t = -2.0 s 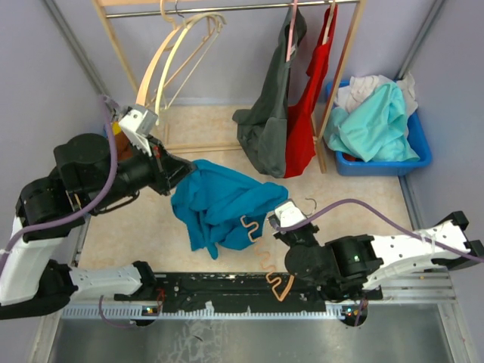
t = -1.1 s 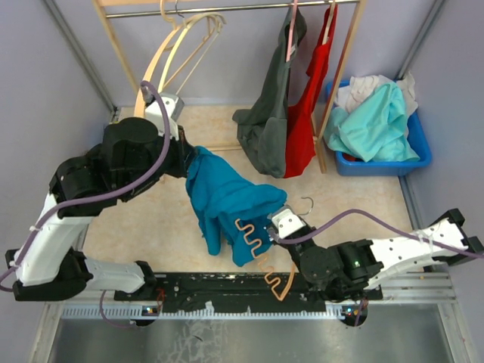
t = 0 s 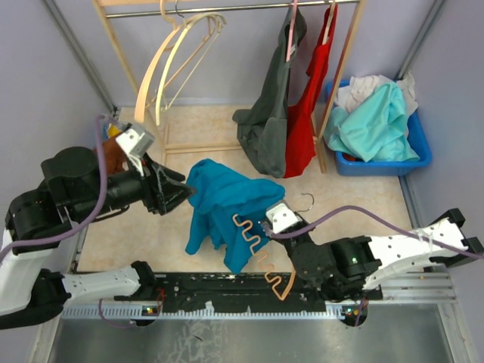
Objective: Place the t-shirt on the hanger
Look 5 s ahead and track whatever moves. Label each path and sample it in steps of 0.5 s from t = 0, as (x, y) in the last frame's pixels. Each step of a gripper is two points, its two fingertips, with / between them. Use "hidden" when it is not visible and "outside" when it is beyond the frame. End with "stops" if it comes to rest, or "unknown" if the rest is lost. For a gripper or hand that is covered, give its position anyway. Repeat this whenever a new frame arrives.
teal t-shirt: (229, 208) (222, 201) (219, 200) (219, 198) (216, 193) (214, 196) (213, 200) (210, 198) (207, 194) (208, 190) (207, 189)
orange plastic hanger: (251, 223) (244, 215) (241, 213) (241, 212) (248, 214) (246, 213) (244, 212) (237, 207) (229, 200) stops
robot's left gripper: (186, 177)/(197, 188) (180, 184)/(192, 194) (185, 188)/(199, 197) (187, 172)/(187, 172) (188, 139)/(188, 139) (183, 144)/(187, 145) (161, 143)/(171, 146) (171, 184)/(178, 187) (198, 211)/(204, 213) (214, 203)/(220, 205) (224, 201)/(230, 202)
robot's right gripper: (280, 200)/(281, 200) (271, 194)/(271, 193) (264, 191)/(265, 191) (265, 190)/(266, 190) (271, 191)/(272, 191) (275, 189)/(276, 188) (270, 191)/(271, 190) (262, 185)/(263, 185) (253, 181)/(254, 180) (251, 177)/(252, 177) (251, 177)/(252, 177)

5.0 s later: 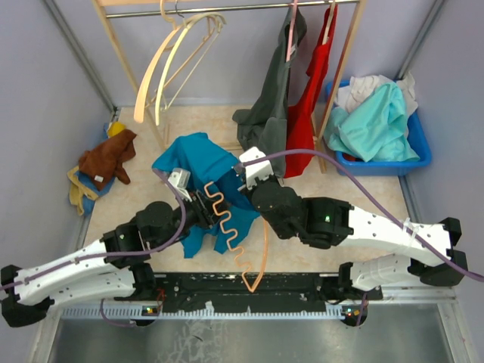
teal t-shirt: (207, 189) (213, 189) (217, 197) (220, 195) (220, 196) (220, 196) (225, 194) (232, 194) (238, 210) (232, 229) (226, 250)
orange plastic hanger: (227, 197) (233, 197) (241, 199) (246, 200) (245, 199) (243, 197) (240, 192) (245, 186) (254, 205) (252, 225) (248, 249)
robot's left gripper: (226, 202)/(229, 203) (223, 202)/(223, 202) (223, 203)/(223, 203) (209, 206)/(209, 206) (195, 199)/(195, 199) (213, 205)/(213, 205) (251, 249)/(251, 249) (252, 264)/(255, 267) (231, 229)/(238, 241) (201, 187)/(210, 203) (195, 219)/(214, 243)
robot's right gripper: (251, 177)/(252, 177) (259, 178)/(260, 177) (267, 179)/(268, 179) (272, 180)/(273, 180) (272, 183)/(272, 182) (270, 180)/(271, 180) (267, 172)/(268, 172) (273, 167)/(273, 166) (278, 180)/(279, 180) (264, 201)/(264, 200) (247, 225)/(248, 225)

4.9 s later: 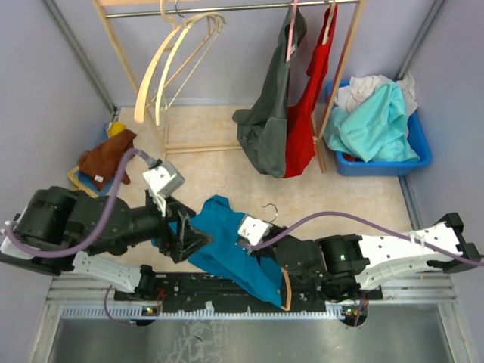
teal t-shirt: (226, 250) (221, 253) (225, 253) (225, 251) (225, 252) (220, 250) (218, 251) (218, 251) (221, 248) (217, 238) (212, 228)
orange plastic hanger: (248, 248) (251, 259) (251, 261) (252, 258) (252, 255) (245, 248) (244, 246) (245, 246) (243, 239) (240, 225) (244, 217)
robot's left gripper: (196, 214)/(213, 237) (202, 223)/(221, 248) (214, 193)/(236, 210) (217, 188)/(230, 202) (224, 208)/(231, 221) (229, 215)/(235, 226) (234, 219)/(237, 225) (237, 222)/(237, 223) (234, 219)/(235, 220) (230, 200)/(231, 201) (222, 188)/(222, 189)
robot's right gripper: (248, 222)/(248, 221) (257, 241)/(257, 240) (263, 237)/(264, 237) (267, 234)/(267, 233) (264, 227)/(264, 226) (252, 219)/(252, 218) (245, 217)/(246, 217) (246, 217)/(247, 215) (259, 213)/(271, 200) (281, 212)/(299, 198) (318, 212)/(335, 207)

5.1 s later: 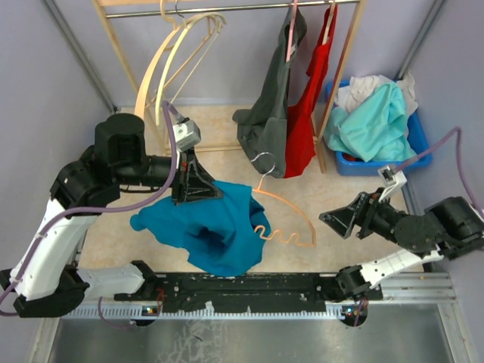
teal t-shirt: (210, 225) (211, 227) (212, 229) (213, 231) (214, 231) (218, 228) (222, 224) (226, 222) stops
orange plastic hanger: (246, 214) (246, 218) (247, 222) (247, 225) (248, 225) (254, 222) (262, 215) (266, 213) stops
robot's left gripper: (223, 192)/(223, 193) (223, 197)/(223, 199) (223, 198)/(224, 200) (224, 201)/(224, 203) (225, 199)/(225, 201) (231, 197)/(231, 199) (242, 187)/(242, 189) (247, 184)/(247, 186) stops
robot's right gripper: (321, 214)/(335, 210) (309, 207)/(324, 197) (264, 141)/(299, 128) (302, 128)/(330, 124) (286, 207)/(297, 206) (283, 220)/(289, 218) (281, 223)/(286, 221) (279, 219)/(285, 218) (274, 216)/(282, 214) (277, 210)/(286, 207) (275, 209)/(282, 207)

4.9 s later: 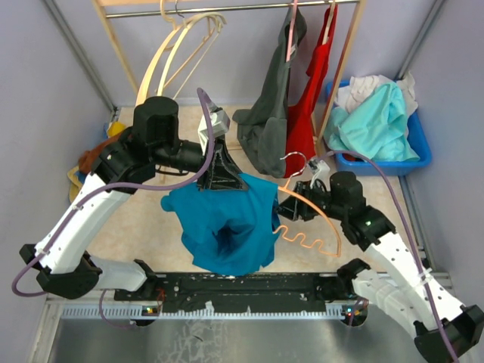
orange plastic hanger: (268, 214) (269, 214) (269, 214) (266, 215) (263, 214) (261, 212) (260, 209) (256, 203) (253, 200) (251, 198) (250, 195)
robot's left gripper: (248, 185)/(248, 187) (247, 186)/(247, 188) (247, 185)/(247, 187) (247, 187)/(246, 189) (244, 188)/(244, 190) (238, 185)/(238, 187) (236, 180)/(236, 182) (227, 173)/(227, 175) (220, 171)/(221, 173) (217, 169)/(217, 171) (212, 167)/(213, 169)
robot's right gripper: (275, 209)/(282, 207) (275, 199)/(283, 198) (271, 197)/(278, 195) (262, 207)/(270, 205) (271, 205)/(274, 205) (284, 201)/(285, 201) (291, 218)/(291, 218) (296, 222)/(296, 222) (300, 223)/(300, 223) (310, 226)/(310, 226) (316, 227)/(316, 227)

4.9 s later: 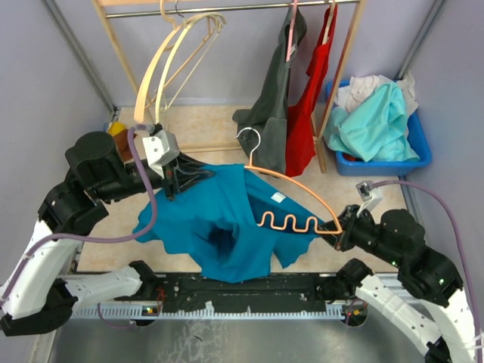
teal t-shirt: (225, 219) (228, 216) (228, 216) (228, 214) (233, 213) (231, 215) (232, 214) (232, 213) (234, 219) (246, 238) (246, 240)
orange plastic hanger: (250, 196) (248, 191) (242, 189) (240, 185) (244, 184) (243, 188) (244, 186) (244, 182) (245, 193) (242, 235) (240, 236)
robot's left gripper: (212, 167)/(212, 169) (212, 163)/(212, 166) (206, 164)/(207, 166) (204, 161)/(205, 164) (208, 158)/(209, 160) (208, 161)/(209, 163) (212, 160)/(213, 162) (215, 157)/(216, 159) (233, 168)/(233, 170) (270, 196)/(270, 196) (249, 202)/(249, 202)
robot's right gripper: (314, 227)/(314, 227) (323, 223)/(323, 223) (325, 215)/(325, 215) (325, 209)/(326, 209) (330, 212)/(331, 212) (322, 226)/(322, 225) (327, 215)/(328, 215) (317, 207)/(317, 207) (308, 206)/(308, 206) (296, 205)/(296, 205) (296, 216)/(297, 216)

